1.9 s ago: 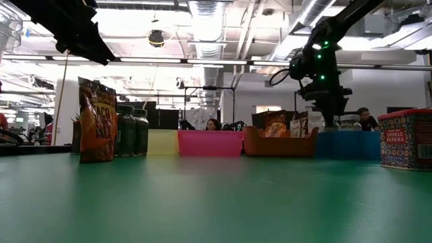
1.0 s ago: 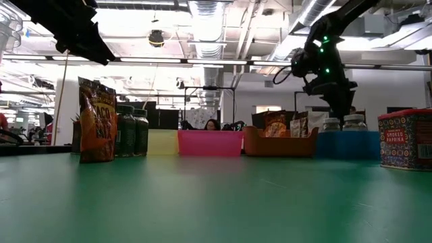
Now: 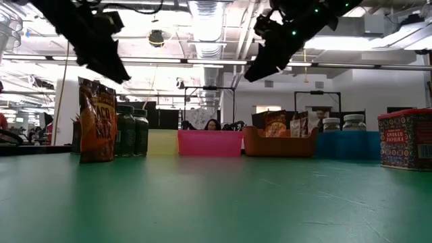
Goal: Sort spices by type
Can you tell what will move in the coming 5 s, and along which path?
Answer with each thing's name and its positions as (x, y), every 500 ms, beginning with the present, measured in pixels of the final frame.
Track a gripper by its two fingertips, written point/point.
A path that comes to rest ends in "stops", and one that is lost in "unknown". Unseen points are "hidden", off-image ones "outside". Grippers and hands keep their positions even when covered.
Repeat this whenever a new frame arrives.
green herb jar with dark lid: (124, 131) (124, 131) (124, 131) (124, 131) (126, 123) (142, 100) (177, 88) (192, 101) (193, 123) (194, 132) (194, 135)
robot's left gripper: (123, 80)/(129, 78) (122, 92)/(128, 89) (120, 104)/(132, 104) (122, 117)/(132, 118) (123, 115)/(128, 113) (142, 86)/(144, 76) (177, 70)/(179, 59) (196, 88)/(201, 83) (195, 107)/(202, 106) (194, 117)/(201, 115) (193, 118)/(202, 116)
robot's right gripper: (244, 76)/(248, 80) (238, 76)/(243, 79) (237, 76)/(242, 79) (237, 77)/(242, 80) (238, 77)/(242, 80) (250, 90)/(253, 92) (241, 78)/(246, 81) (248, 88)/(252, 91) (254, 97)/(258, 99) stops

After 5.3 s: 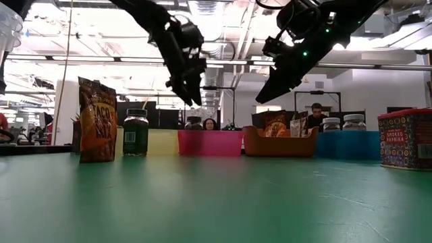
green herb jar with dark lid and barcode: (136, 132) (136, 132) (136, 132) (136, 132) (140, 132) (168, 114) (193, 125) (209, 133) stops
robot's left gripper: (192, 105)/(200, 104) (158, 85)/(160, 82) (141, 106)/(145, 107) (132, 120)/(137, 121) (143, 120)/(146, 120) (166, 104)/(168, 100) (187, 110)/(192, 105) (205, 119)/(210, 114) (201, 102)/(204, 97) (198, 45)/(203, 36) (168, 34)/(172, 25)
robot's right gripper: (256, 100)/(259, 101) (250, 93)/(254, 95) (244, 81)/(247, 84) (243, 81)/(246, 84) (243, 81)/(246, 84) (244, 79)/(245, 83) (243, 78)/(244, 82) (246, 82)/(246, 86) (243, 79)/(243, 83) (214, 73)/(217, 77) (195, 94)/(199, 96)

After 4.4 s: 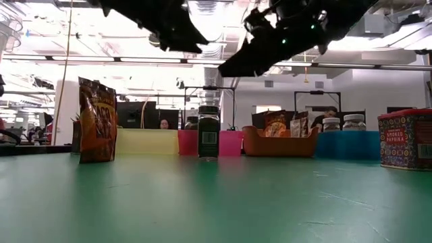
green herb jar with dark lid and barcode: (209, 133) (209, 133) (209, 133) (209, 133) (209, 133) (209, 133) (209, 133) (209, 133) (209, 133) (209, 130) (213, 116)
robot's left gripper: (201, 51)/(207, 43) (174, 34)/(177, 25) (160, 29)/(163, 20) (161, 30)/(164, 22) (160, 32)/(163, 23) (160, 32)/(163, 24) (160, 32)/(163, 24) (149, 38)/(154, 32) (136, 36)/(142, 30) (136, 36)/(142, 31) (135, 39)/(142, 34)
robot's right gripper: (219, 68)/(222, 73) (197, 92)/(199, 93) (198, 101)/(202, 104) (194, 91)/(197, 94) (192, 91)/(195, 93) (193, 97)/(200, 98) (200, 100)/(206, 104) (200, 119)/(201, 120) (204, 133)/(203, 133) (206, 126)/(205, 126) (185, 116)/(188, 115)

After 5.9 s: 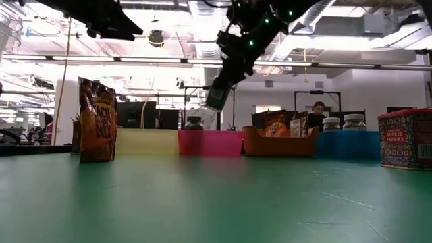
green herb jar with dark lid and barcode: (220, 91) (223, 109) (225, 128) (226, 135) stops
robot's left gripper: (136, 38)/(142, 33) (135, 38)/(142, 33) (135, 39)/(142, 34) (135, 39)/(142, 34) (134, 40)/(140, 36) (134, 39)/(141, 35) (135, 38)/(142, 31) (137, 48)/(144, 39) (146, 54)/(151, 47) (149, 43)/(152, 35) (151, 36)/(154, 27)
robot's right gripper: (216, 87)/(221, 89) (217, 105)/(222, 106) (221, 128)/(225, 128) (221, 122)/(227, 123) (245, 77)/(249, 85) (277, 60)/(278, 77) (317, 6)/(295, 46) outside/(274, 37) outside/(241, 47) (351, 54)/(372, 67) (396, 64)/(426, 65)

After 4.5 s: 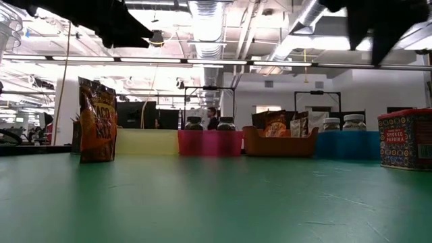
red smoked paprika tin: (410, 139) (410, 139) (410, 139) (408, 139) (375, 135) (300, 122) (223, 107) (181, 105) (200, 115) (217, 131) (221, 140)
robot's left gripper: (149, 43)/(152, 35) (151, 36)/(154, 27) (153, 34)/(153, 25) (153, 34)/(153, 26) (153, 34)/(153, 26) (139, 41)/(144, 38) (128, 39)/(134, 35) (122, 42)/(131, 40) (128, 51)/(136, 47) (143, 66)/(152, 66) (145, 64)/(151, 62)
robot's right gripper: (351, 54)/(372, 67) (396, 64)/(426, 65) (386, 99)/(424, 93) (395, 132)/outside (374, 144)/(392, 141) (294, 130)/(307, 132) (216, 107)/(224, 111) (177, 100)/(183, 103) (181, 106)/(185, 109) (220, 134)/(221, 135) (214, 127)/(218, 130)

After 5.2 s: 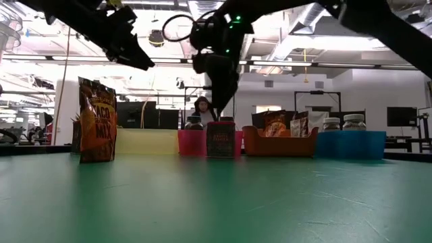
red smoked paprika tin: (221, 140) (221, 140) (221, 140) (221, 140) (221, 140) (218, 133) (210, 115) (171, 114) (158, 116) (160, 118) (163, 124)
robot's left gripper: (149, 68)/(153, 65) (171, 80)/(176, 76) (212, 103)/(216, 102) (222, 106)/(224, 103) (226, 120)/(228, 119) (224, 130)/(225, 131) (212, 107)/(215, 106) (168, 97)/(175, 98) (159, 107)/(168, 107) (158, 102)/(170, 102) (159, 119)/(172, 120)
robot's right gripper: (214, 109)/(219, 113) (238, 106)/(245, 109) (258, 87)/(264, 92) (263, 91)/(268, 95) (261, 87)/(265, 92) (261, 87)/(265, 92) (261, 88)/(265, 93) (261, 87)/(265, 92) (261, 86)/(263, 90) (255, 77)/(258, 82) (255, 68)/(254, 75)

